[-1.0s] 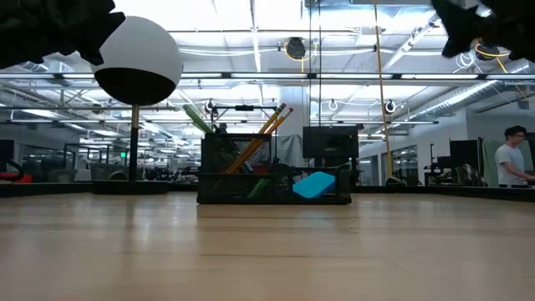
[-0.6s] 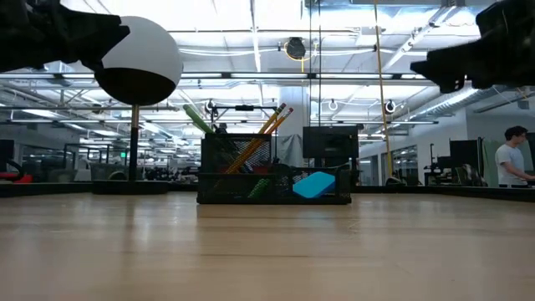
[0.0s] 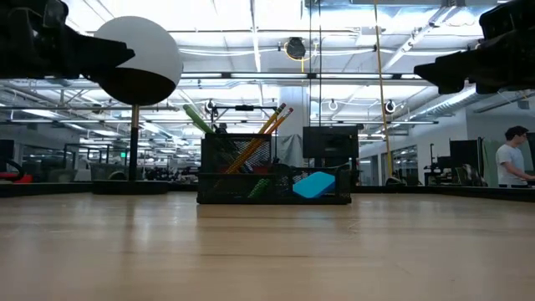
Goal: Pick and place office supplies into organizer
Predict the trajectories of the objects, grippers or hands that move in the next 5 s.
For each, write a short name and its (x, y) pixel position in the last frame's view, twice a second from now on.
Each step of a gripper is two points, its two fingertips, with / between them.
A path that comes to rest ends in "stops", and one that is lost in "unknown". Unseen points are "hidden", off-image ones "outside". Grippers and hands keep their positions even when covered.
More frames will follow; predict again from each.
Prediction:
robot's left gripper: (143, 66)/(136, 62) (145, 85)/(138, 83) (145, 87)/(138, 83) (145, 83)/(139, 79) stops
robot's right gripper: (434, 74)/(416, 81) (434, 81)/(416, 87) (428, 83)/(411, 87) stops

